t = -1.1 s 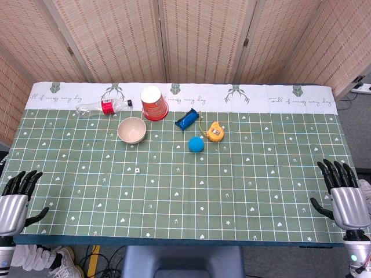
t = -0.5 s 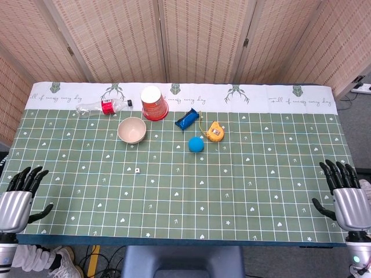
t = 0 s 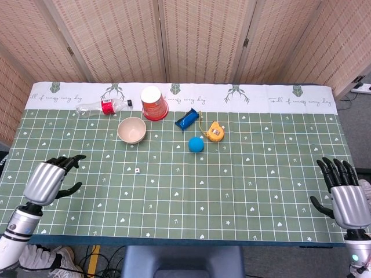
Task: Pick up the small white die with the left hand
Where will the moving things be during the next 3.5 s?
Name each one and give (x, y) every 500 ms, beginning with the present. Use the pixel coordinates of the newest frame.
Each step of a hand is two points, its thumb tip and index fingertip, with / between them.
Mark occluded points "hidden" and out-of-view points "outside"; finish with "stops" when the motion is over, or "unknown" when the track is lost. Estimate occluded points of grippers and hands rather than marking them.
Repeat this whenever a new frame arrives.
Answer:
small white die: (137, 171) (137, 171) (137, 171) (137, 171) (138, 171) (138, 170) (138, 167) (137, 137)
left robot hand: (81, 184)/(85, 156) (116, 177)/(124, 158) (130, 174)/(134, 162) (134, 175)/(137, 166) (135, 175)/(138, 167) (137, 173)/(139, 167) (137, 170)/(139, 163) (133, 142)/(138, 120)

